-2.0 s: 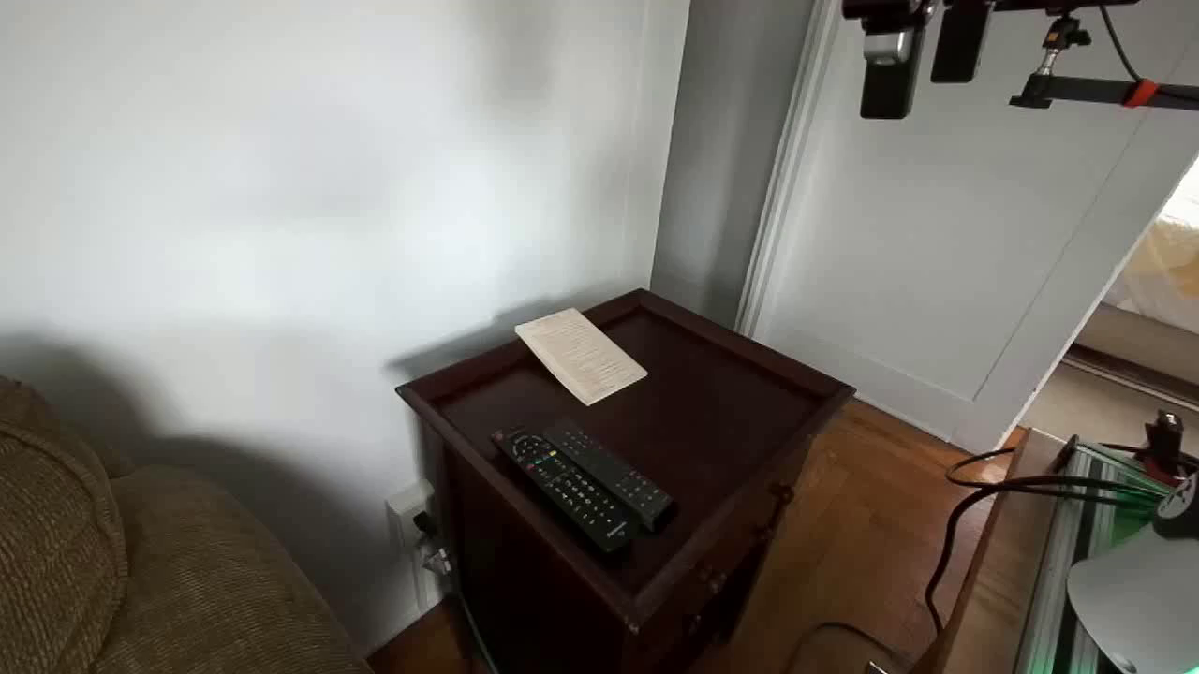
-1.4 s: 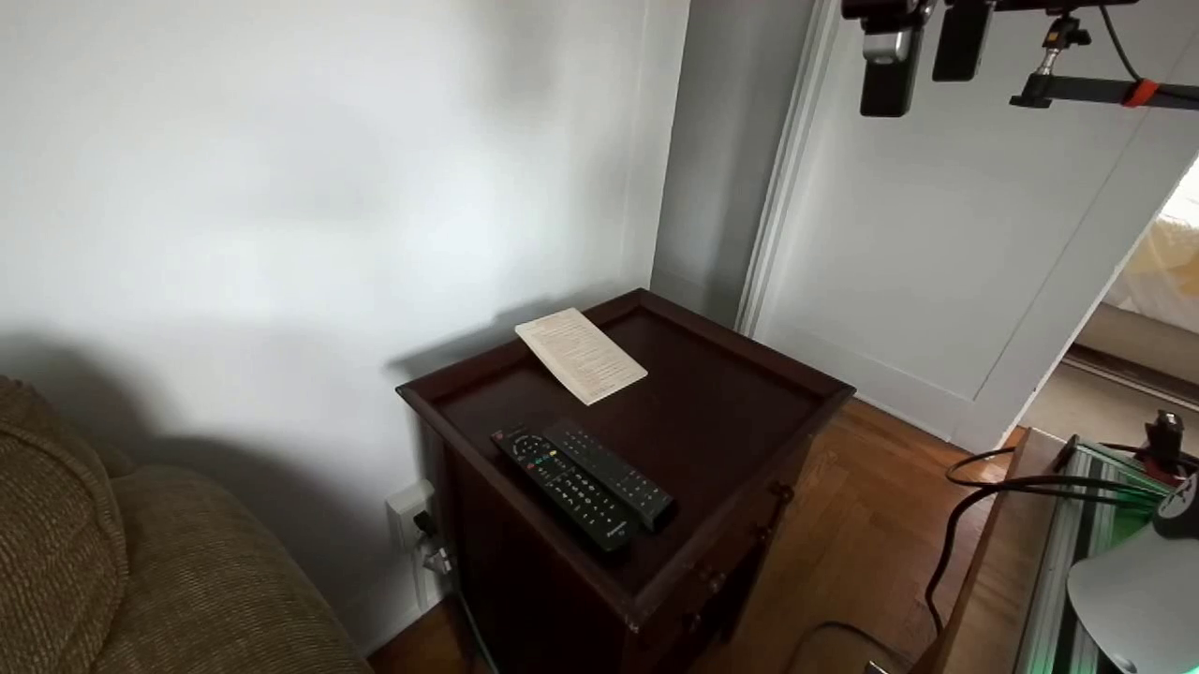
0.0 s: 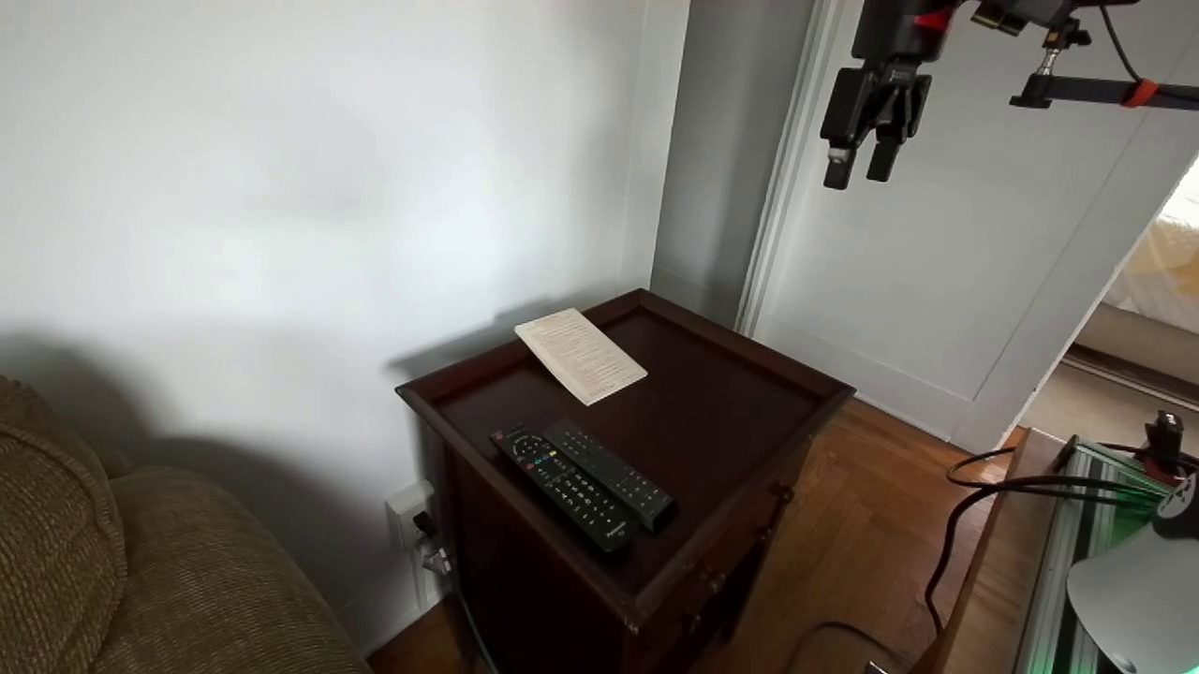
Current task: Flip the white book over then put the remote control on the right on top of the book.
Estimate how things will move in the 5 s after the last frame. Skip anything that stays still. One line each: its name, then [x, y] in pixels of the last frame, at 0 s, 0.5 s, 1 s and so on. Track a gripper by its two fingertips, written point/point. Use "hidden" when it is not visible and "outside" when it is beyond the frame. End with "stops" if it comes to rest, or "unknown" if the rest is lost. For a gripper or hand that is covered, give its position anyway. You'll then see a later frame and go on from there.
gripper: [874, 180]/[836, 187] [817, 217]/[783, 212] [711, 246]/[684, 238] [661, 282]/[634, 274] [650, 293]/[623, 284] [632, 319]/[605, 313] [622, 342]/[596, 337] [607, 338]/[583, 333] [594, 342]/[581, 339] [590, 336]/[587, 336] [580, 322]/[578, 321]

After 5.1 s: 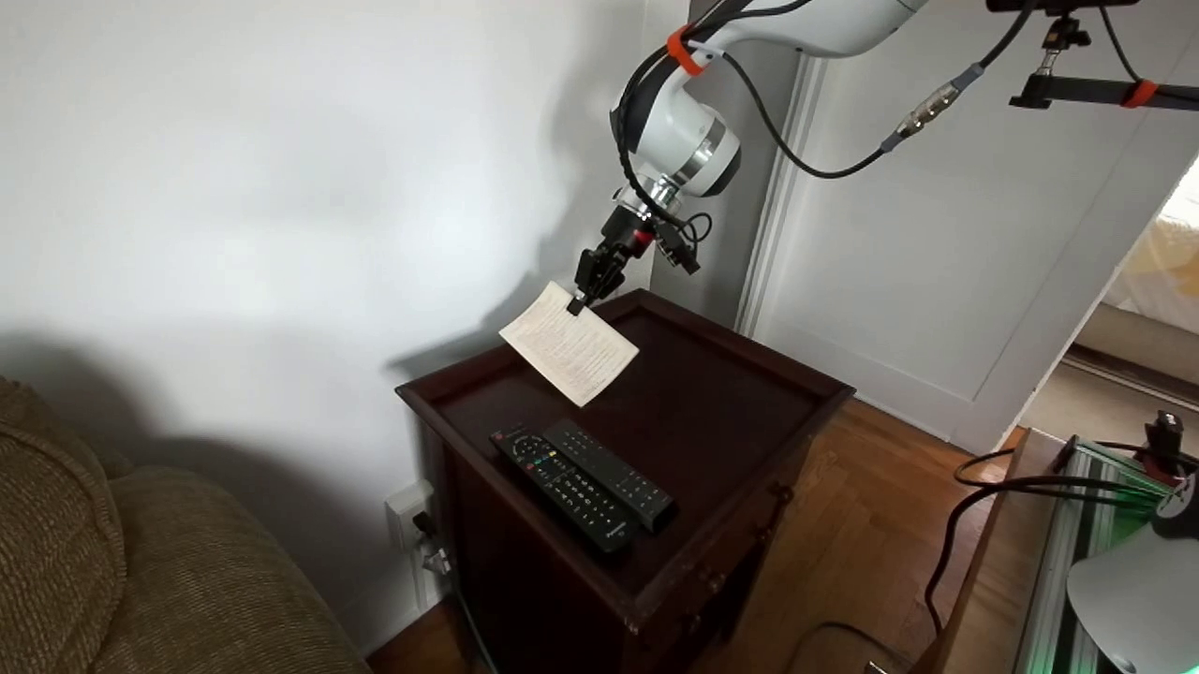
white book: [570, 344] [587, 339] [622, 333] [629, 339] [637, 344] [641, 351] [635, 363] stops
gripper: [577, 316]/[574, 315] [583, 300]/[580, 299] [612, 294]/[608, 294] [653, 292]/[650, 295] [635, 313]/[631, 316] [618, 330]/[614, 333] [605, 346]/[591, 357] [588, 337]/[554, 354] [586, 375]/[552, 387] [602, 397]/[571, 410] [598, 413]/[567, 429]

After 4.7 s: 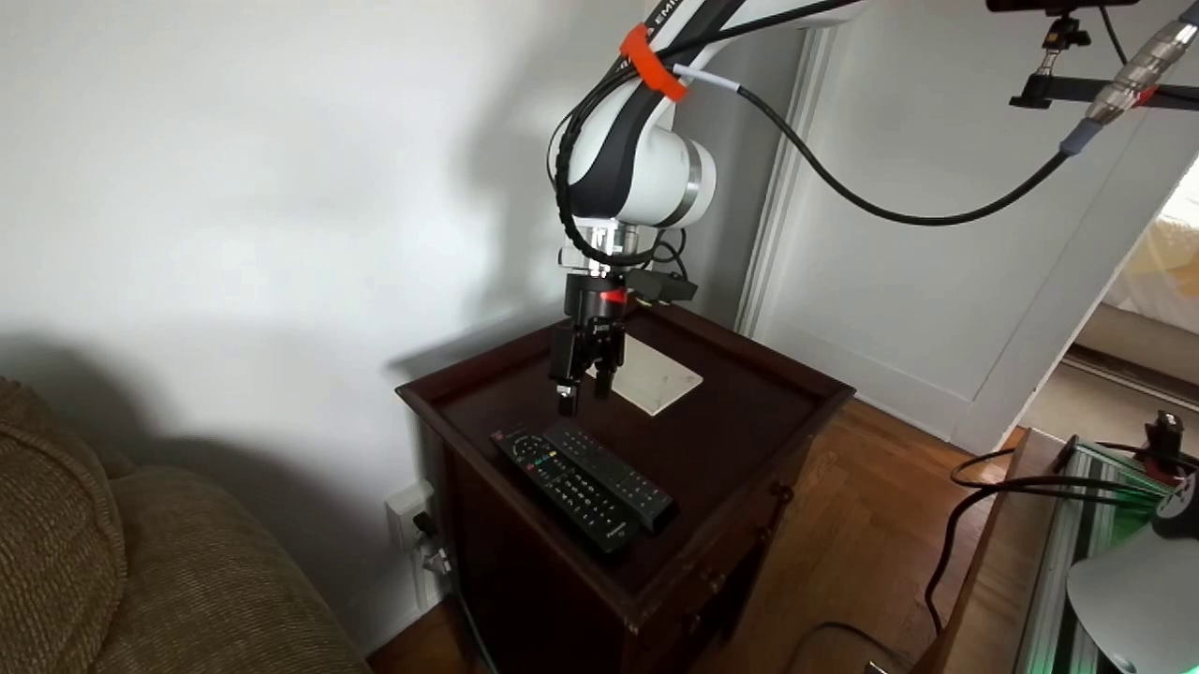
gripper: [601, 398]/[570, 412] [600, 427]/[570, 447] [619, 445]/[588, 468] [625, 446]/[591, 469] [644, 448]/[608, 470] [648, 447]/[612, 470] [644, 451]/[608, 475] [643, 451]/[608, 476] [629, 449]/[593, 475] [611, 456]/[584, 475] [605, 451]/[585, 465]

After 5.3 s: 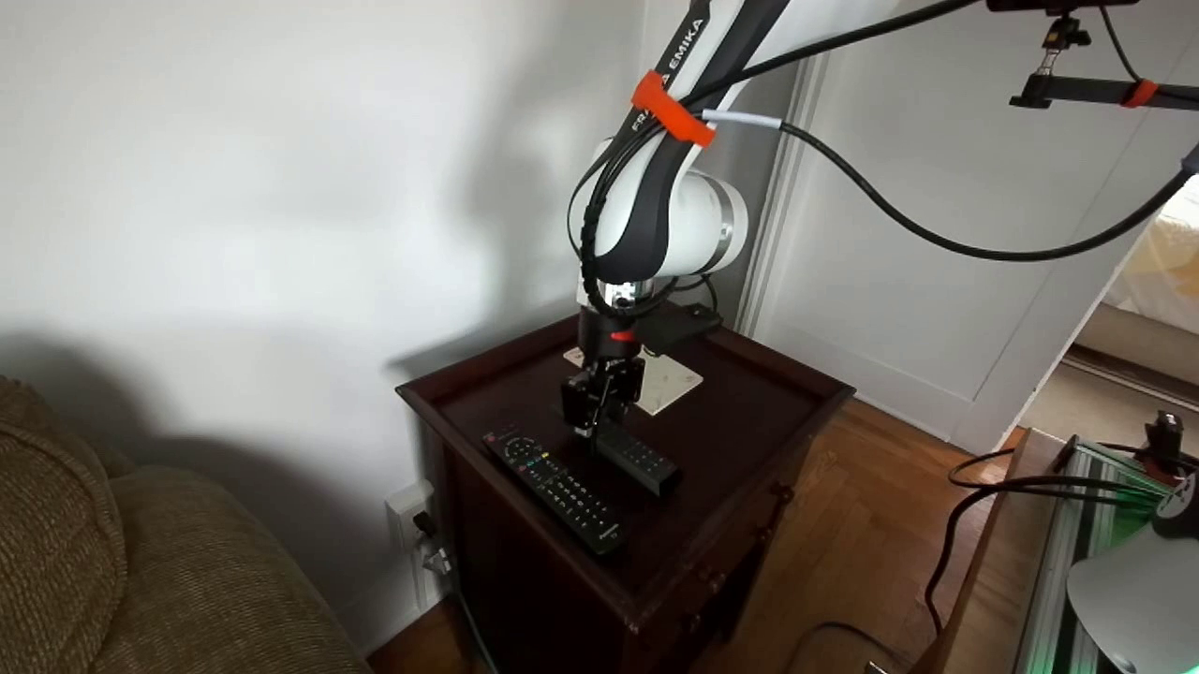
slim dark grey remote: [620, 449] [639, 389] [646, 378] [667, 352] [660, 349] [648, 358] [639, 360] stops
gripper: [608, 435]/[587, 448] [629, 374]/[608, 384] [632, 367]/[610, 377] [663, 335]/[643, 345] [648, 345]/[629, 355] [640, 350]/[621, 359] [635, 354]/[616, 363] [638, 346]/[607, 361] [639, 322]/[602, 337] [659, 291]/[617, 308] [672, 268]/[625, 285]

